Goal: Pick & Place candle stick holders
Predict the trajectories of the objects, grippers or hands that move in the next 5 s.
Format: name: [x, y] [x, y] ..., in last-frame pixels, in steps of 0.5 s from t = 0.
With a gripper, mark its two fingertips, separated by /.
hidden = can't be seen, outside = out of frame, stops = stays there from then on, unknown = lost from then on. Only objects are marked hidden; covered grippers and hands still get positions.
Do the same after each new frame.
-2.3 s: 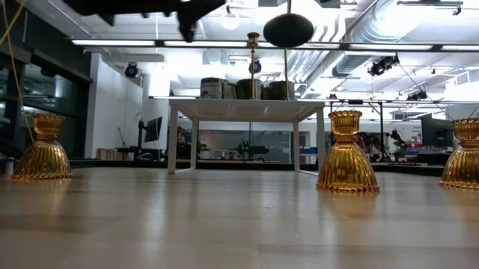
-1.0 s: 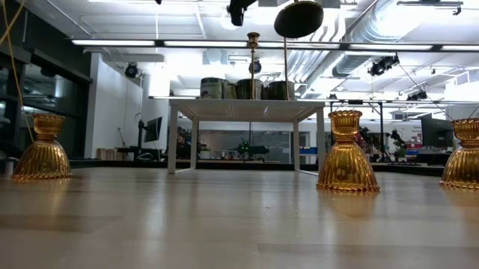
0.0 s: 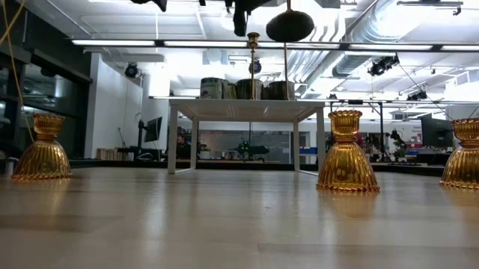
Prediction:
short brass candlestick: [289, 6] [291, 3] [271, 11] [232, 24] [210, 41] [205, 64] [213, 67] [216, 73] stops
robot's left gripper: outside outside outside [233, 13]/[233, 13] [213, 45]/[213, 44] [212, 62]/[212, 61] [219, 66]/[220, 66] [221, 76]/[221, 76] [218, 78]/[218, 78] stops
robot's right gripper: outside outside outside outside outside outside/[311, 5] outside/[311, 9] stops

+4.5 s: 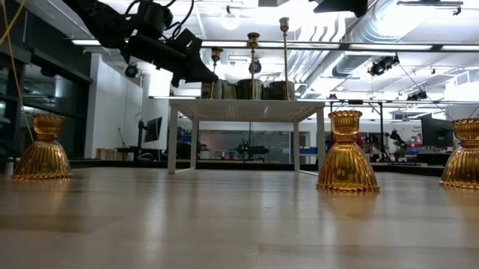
robot's left gripper: [218, 79]/[219, 79] [217, 80]/[218, 80] [216, 83]/[220, 79] [211, 77]/[217, 71] [194, 72]/[199, 66] [177, 74]/[182, 66] [175, 77]/[180, 68] [175, 77]/[180, 69] [174, 77]/[180, 69] [172, 80]/[177, 72] [171, 82]/[176, 74]
robot's right gripper: [307, 0]/[312, 11] [307, 0]/[312, 11] [307, 0]/[312, 11] [308, 3]/[313, 13] [311, 8]/[316, 18] [323, 25]/[330, 37] [384, 54]/[400, 66] [435, 71]/[460, 75] [443, 84]/[470, 89] [448, 108]/[475, 109] [444, 111]/[473, 111]

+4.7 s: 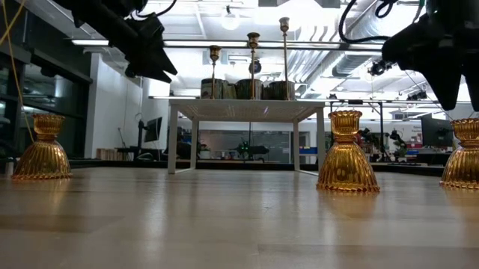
robot's right gripper: [449, 110]/[478, 110] [441, 111]/[470, 111] [441, 107]/[472, 109] outside outside outside [471, 151]/outside [452, 148]/outside [460, 147]/[472, 144] [468, 148]/[474, 147] [440, 150]/[470, 145]

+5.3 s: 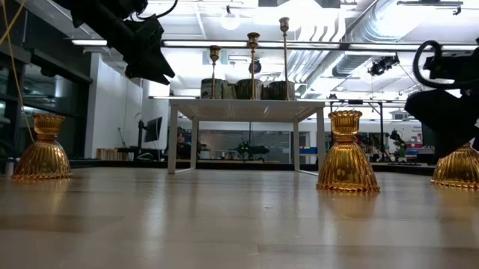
amber ribbed glass candle holder: [460, 153] [456, 152] [454, 149] [445, 140] [435, 130] [402, 113] [353, 91] [304, 69] [299, 63] stops
robot's right gripper: [436, 152]/[471, 144] [434, 149]/[458, 144] [438, 146]/[453, 142] [440, 146]/[453, 143] [427, 131]/[440, 130] [385, 96]/[394, 99] [322, 79]/[329, 83] [297, 61]/[304, 65] [291, 50]/[297, 54] [291, 56]/[297, 59] [293, 58]/[299, 62]

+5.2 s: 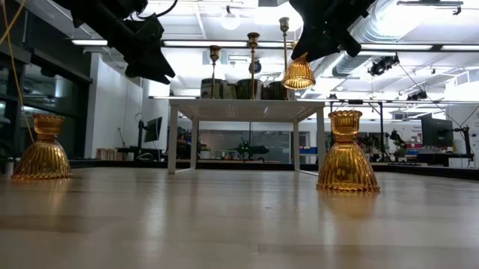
amber ribbed glass candle holder: [299, 65] [296, 65] [293, 72] [291, 79] [287, 82] stops
robot's right gripper: [293, 58]/[299, 62] [291, 58]/[296, 61] [288, 63]/[294, 66] [285, 73]/[291, 76] [276, 78]/[283, 80] [277, 81]/[283, 83] [275, 80]/[281, 82] [275, 80]/[281, 82] [274, 79]/[283, 82] [273, 78]/[282, 81] [271, 74]/[285, 80]

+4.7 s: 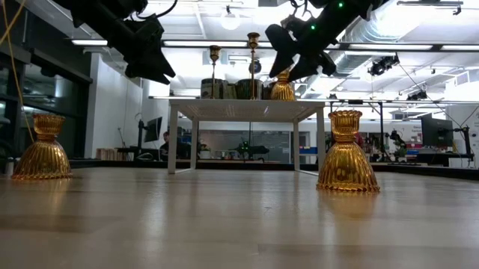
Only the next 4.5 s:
robot's right gripper: [270, 76]/[283, 81] [276, 70]/[290, 76] [287, 66]/[301, 72] [288, 66]/[301, 71] [285, 67]/[298, 74] [281, 70]/[294, 77] [285, 76]/[298, 82] [292, 79]/[304, 87] [315, 78]/[324, 87] [353, 91]/[360, 99]

